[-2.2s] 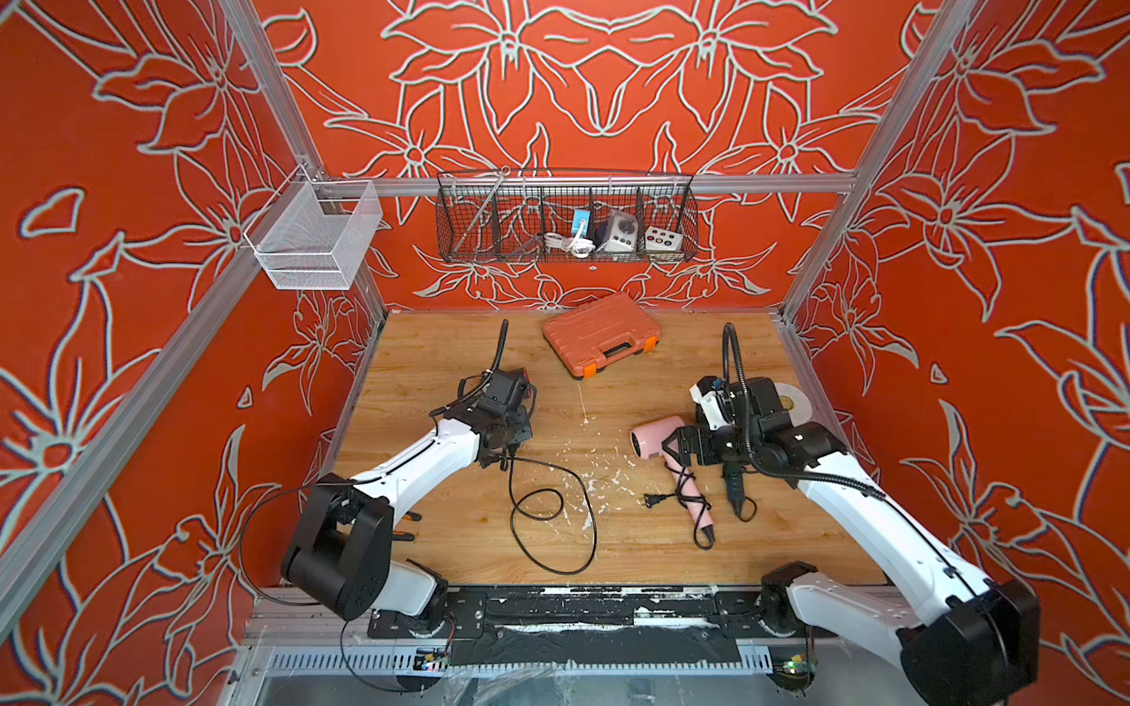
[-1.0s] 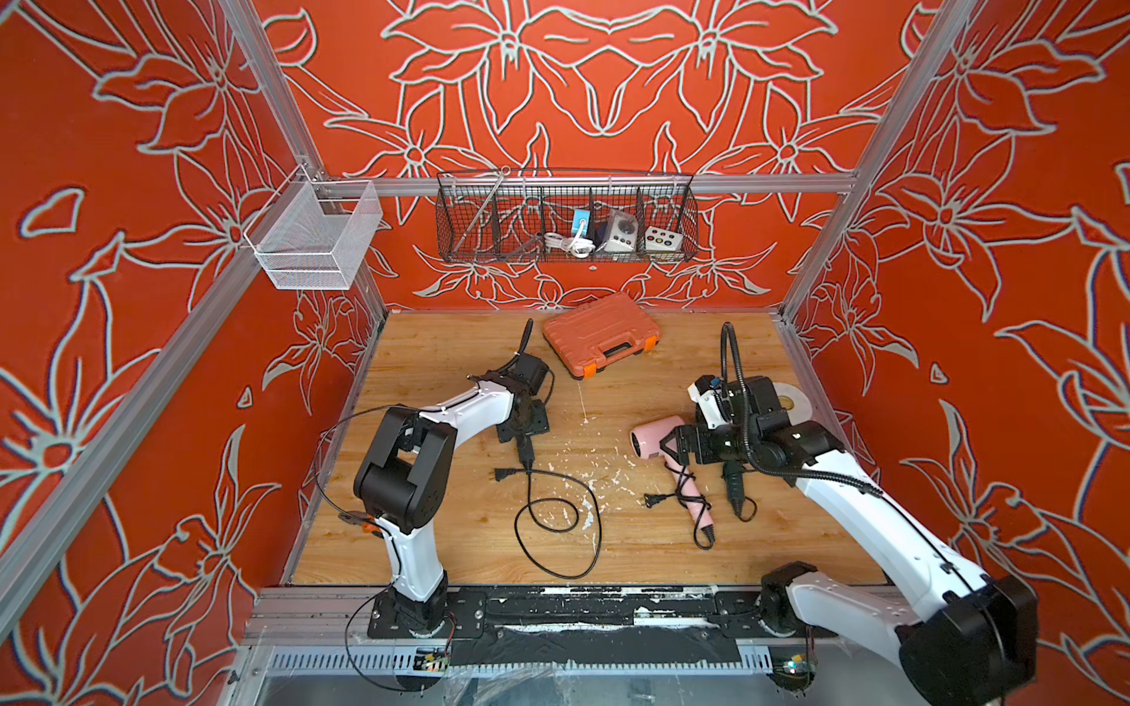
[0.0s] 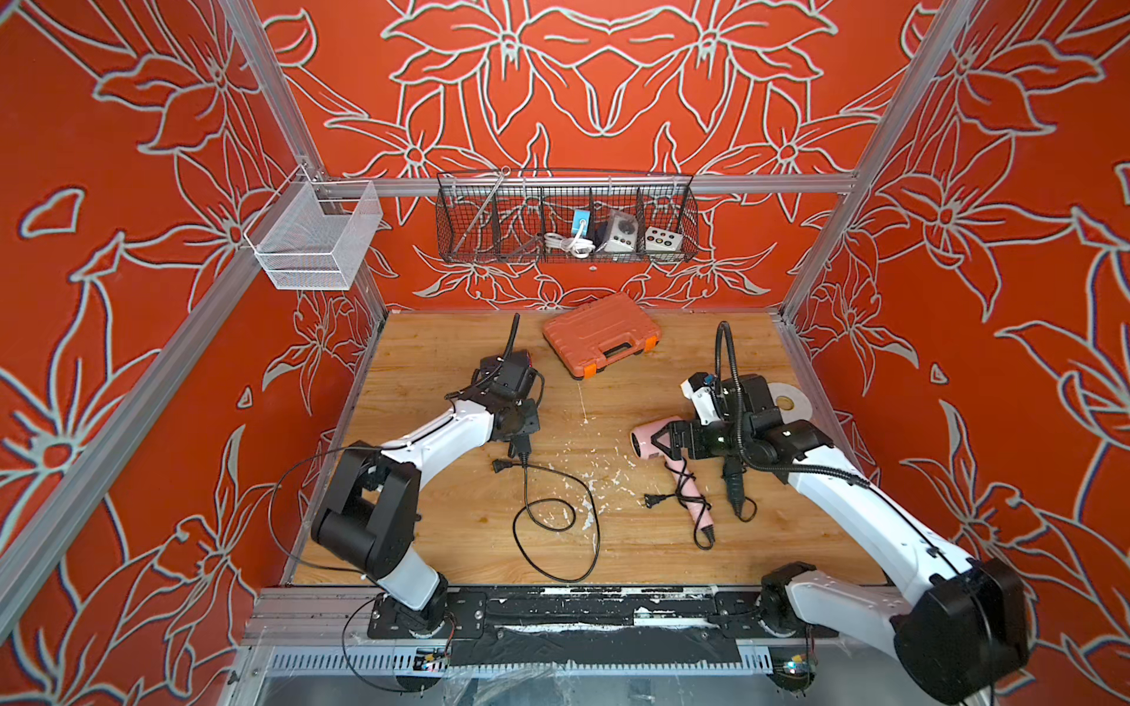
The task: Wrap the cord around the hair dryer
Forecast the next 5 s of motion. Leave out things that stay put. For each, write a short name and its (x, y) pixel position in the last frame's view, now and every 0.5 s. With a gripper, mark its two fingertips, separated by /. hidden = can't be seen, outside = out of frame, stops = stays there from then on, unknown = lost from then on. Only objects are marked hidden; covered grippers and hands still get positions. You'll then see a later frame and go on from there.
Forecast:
dark gray hair dryer: (512, 392) (535, 353) (569, 314) (578, 322) (580, 324) (584, 326) (580, 327) (573, 335) (579, 355) (596, 385) (593, 391)
black power cord: (553, 517) (553, 502) (553, 478) (554, 480) (554, 482) (554, 483) (554, 484) (561, 483) (575, 484) (588, 489) (590, 489)
left gripper: (512, 425)/(530, 424) (533, 398)/(551, 396) (558, 367)/(577, 367) (566, 377)/(586, 377) (568, 379)/(588, 379) (571, 380)/(590, 380) (572, 386)/(593, 386) (553, 372)/(567, 389) (542, 348)/(541, 385) (558, 349)/(571, 383) (572, 367)/(571, 409)
right gripper: (653, 436)/(666, 457) (629, 400)/(642, 422) (600, 357)/(618, 381) (590, 343)/(597, 368) (587, 339)/(589, 363) (584, 341)/(585, 365) (580, 344)/(578, 364) (579, 348)/(576, 364) (591, 361)/(587, 377) (615, 386)/(609, 405) (616, 393)/(608, 412)

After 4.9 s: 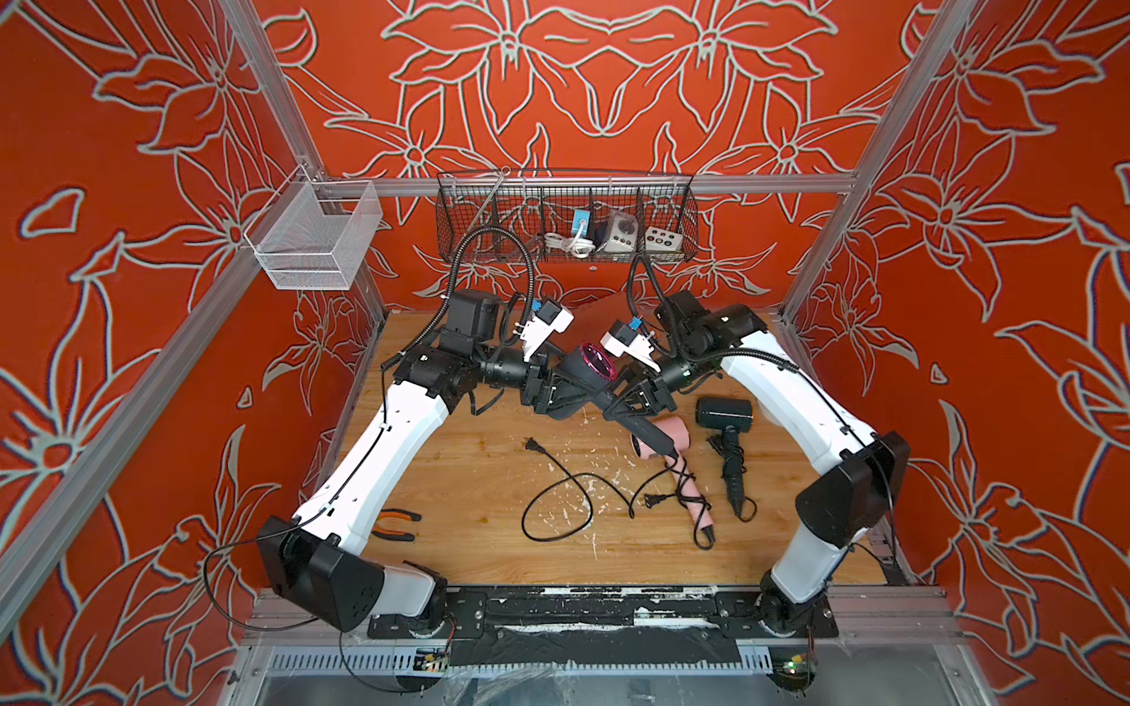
dark gray hair dryer: (593, 390) (591, 397) (591, 400) (590, 402) (577, 394) (550, 358) (530, 339) (526, 334) (523, 334) (513, 332) (504, 330)
black power cord: (590, 489) (591, 491) (593, 490) (595, 489) (590, 484) (577, 460) (581, 429) (579, 425) (577, 425) (584, 408) (591, 390)
left gripper: (572, 365)/(572, 408) (576, 379)/(565, 420) (579, 385)/(562, 423) (581, 390)/(560, 425) (568, 383)/(550, 421) (542, 357)/(530, 394) (526, 342)/(516, 379) (524, 341)/(512, 378) (523, 342)/(508, 379) (514, 341)/(501, 378) (506, 340)/(494, 377)
right gripper: (616, 392)/(607, 411) (616, 399)/(609, 418) (615, 400)/(608, 418) (614, 401)/(607, 418) (611, 364)/(615, 396) (646, 374)/(635, 401) (616, 452)/(621, 471) (597, 459)/(609, 477) (600, 482)/(609, 489) (609, 456)/(617, 462) (618, 430)/(625, 436)

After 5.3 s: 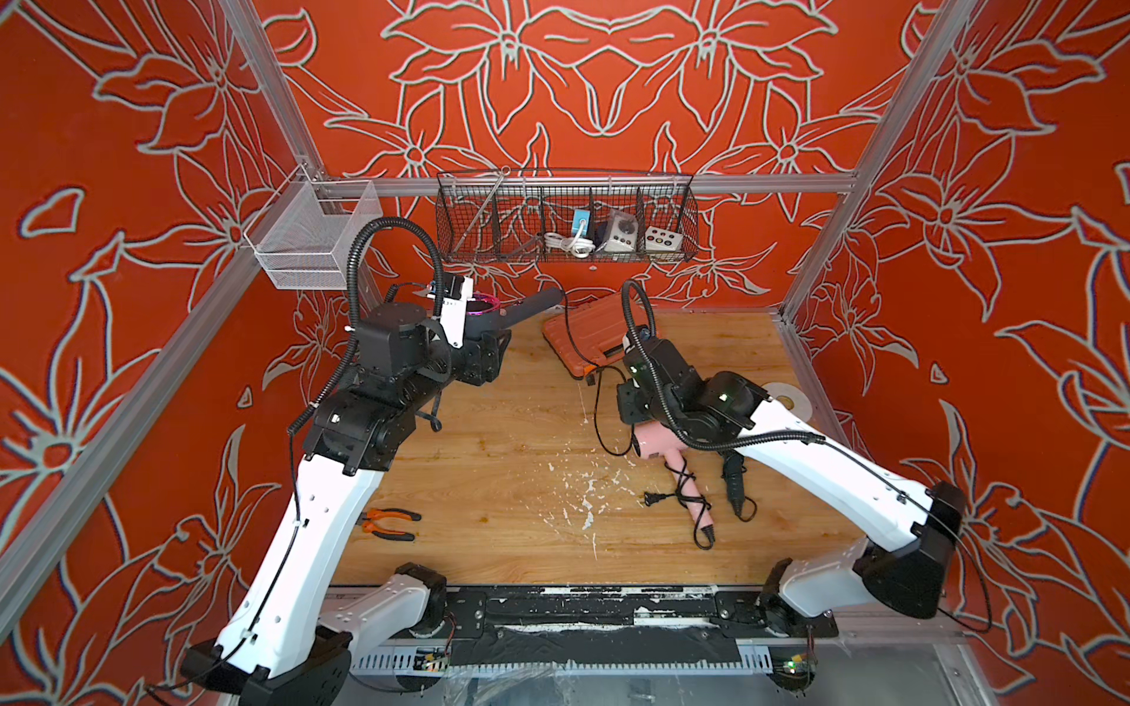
dark gray hair dryer: (498, 328) (483, 321) (470, 312) (471, 312) (475, 315) (478, 318) (479, 318) (482, 318) (488, 322) (487, 318) (461, 287)
black power cord: (595, 379) (594, 403) (571, 418) (551, 392) (547, 383) (546, 379) (544, 376) (548, 375) (564, 372) (584, 366) (608, 318)
left gripper: (501, 339)/(489, 376) (487, 332)/(479, 370) (474, 326)/(468, 366) (476, 326)/(469, 367) (481, 329)/(473, 369) (484, 330)/(475, 371) (484, 330)/(475, 371) (487, 330)/(478, 370) (492, 330)/(483, 368) (491, 325)/(483, 361) (467, 298)/(460, 340)
right gripper: (623, 415)/(630, 420) (653, 460)/(660, 466) (642, 488)/(650, 493) (598, 475)/(608, 484) (578, 476)/(590, 484) (571, 479)/(585, 485) (575, 477)/(587, 480) (585, 467)/(593, 470) (613, 449)/(620, 453) (671, 421)/(676, 426) (696, 408)/(703, 414)

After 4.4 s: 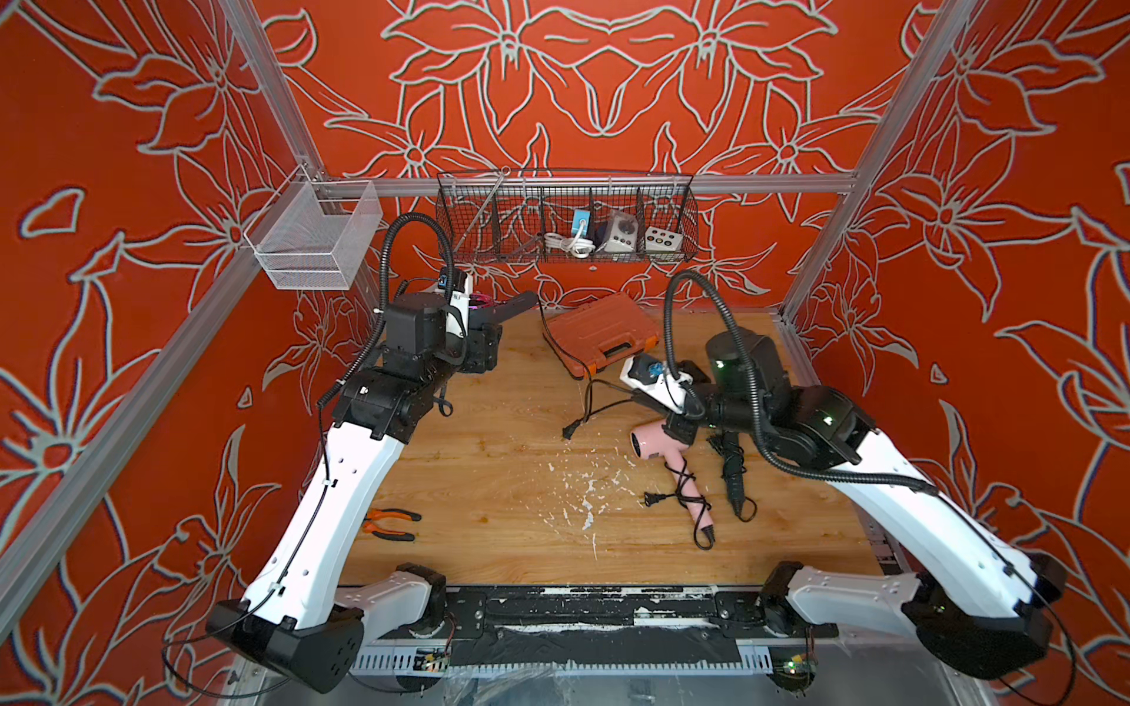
dark gray hair dryer: (493, 325) (466, 293) (468, 286) (490, 294) (532, 324) (555, 354) (579, 397) (579, 403) (583, 400) (587, 394) (591, 388)
black power cord: (579, 376) (603, 328) (619, 310) (629, 312) (643, 360) (641, 369) (641, 381) (641, 374) (645, 378) (650, 385) (655, 392)
left gripper: (496, 330)/(487, 365) (472, 304)/(465, 344) (474, 298)/(465, 340) (492, 306)/(480, 348) (529, 333)/(517, 369) (548, 357)/(540, 389) (565, 392)/(563, 420) (568, 398)/(565, 424) (570, 395)/(568, 422) (571, 390)/(572, 419) (572, 385)/(576, 415)
right gripper: (666, 424)/(671, 429) (691, 411)/(697, 416) (707, 397)/(714, 403) (717, 383)/(723, 388) (697, 348)/(701, 355) (676, 339)/(680, 346) (666, 337)/(671, 344) (680, 342)/(686, 349) (677, 336)/(682, 343) (669, 328)/(673, 335) (660, 319)/(664, 327)

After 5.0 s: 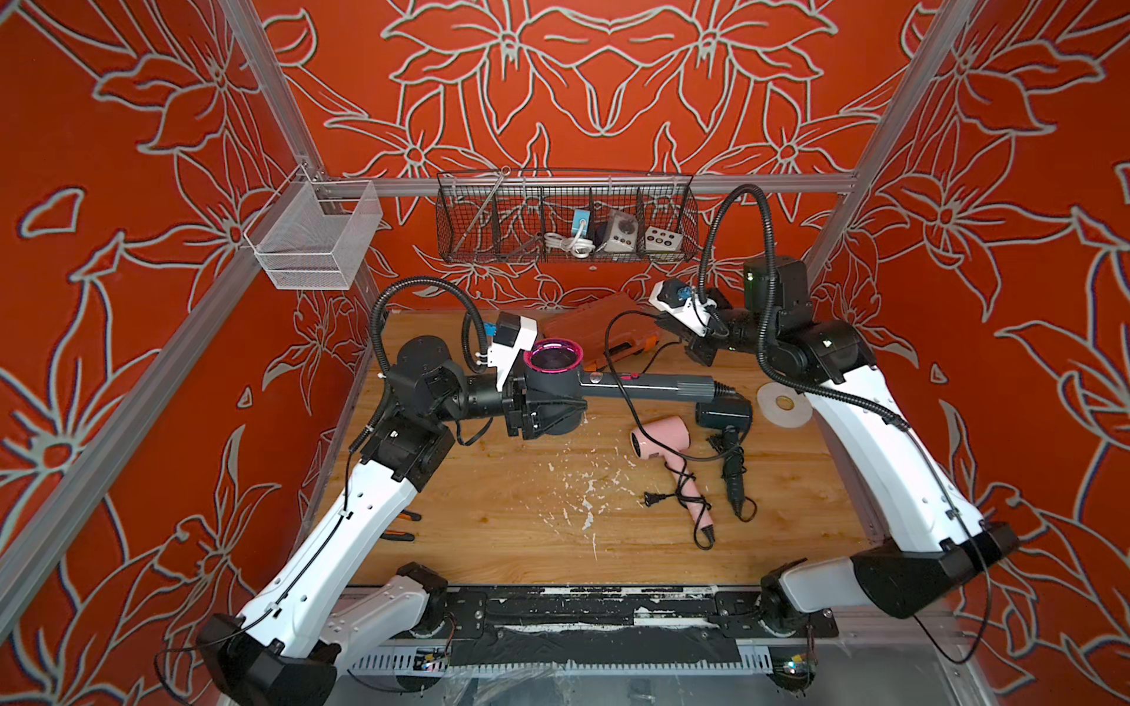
dark gray hair dryer: (591, 388) (570, 341) (549, 293) (519, 278) (503, 269) (494, 281) (508, 314) (547, 357) (570, 376) (565, 310) (558, 268)
black power cord: (655, 392) (643, 361) (630, 330) (585, 347) (557, 349) (548, 360) (580, 378) (617, 359) (641, 348) (625, 333) (614, 326)
left gripper: (572, 385)/(576, 415) (553, 344)/(562, 369) (535, 304)/(549, 323) (506, 290)/(521, 310) (491, 284)/(507, 303) (485, 292)/(501, 312) (501, 320)/(510, 341) (536, 359)/(542, 383) (554, 376)/(561, 401) (543, 316)/(557, 341) (534, 279)/(552, 303)
right gripper: (660, 319)/(664, 327) (642, 349)/(644, 356) (623, 379)/(625, 385) (608, 424)/(611, 430) (599, 458)/(604, 463) (617, 480)/(622, 485) (651, 461)/(656, 466) (679, 387)/(684, 392) (703, 342)/(708, 348) (638, 370)/(641, 376) (597, 388)/(599, 394)

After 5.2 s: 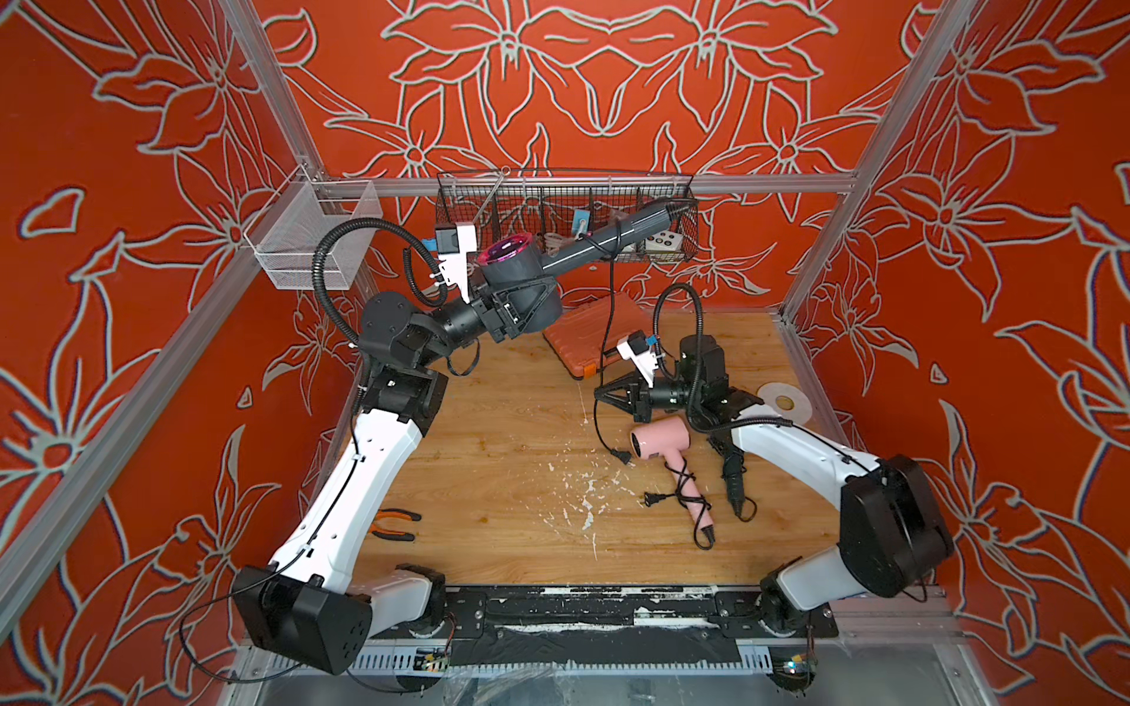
dark gray hair dryer: (554, 267) (537, 272) (530, 289) (555, 339) (580, 389) (589, 418) (592, 424) (595, 415) (586, 372) (580, 345) (576, 320)
black power cord: (611, 327) (595, 346) (599, 372) (613, 386) (628, 399) (634, 404) (635, 407) (636, 407) (627, 384) (624, 366) (619, 343)
left gripper: (531, 277)/(549, 300) (523, 282)/(539, 305) (521, 300)/(531, 323) (546, 343)/(548, 368) (571, 387)/(564, 413) (581, 413)/(569, 438) (583, 418)/(574, 443) (584, 409)/(580, 435) (571, 371)/(573, 396) (563, 349)/(570, 373) (558, 329)/(569, 352)
right gripper: (595, 390)/(597, 395) (584, 427)/(586, 432) (599, 434)/(600, 441) (619, 411)/(622, 418) (640, 389)/(644, 394) (652, 370)/(658, 375) (643, 360)/(647, 366) (625, 356)/(629, 363) (618, 362)/(620, 369) (613, 365)/(615, 372) (604, 380)/(606, 387)

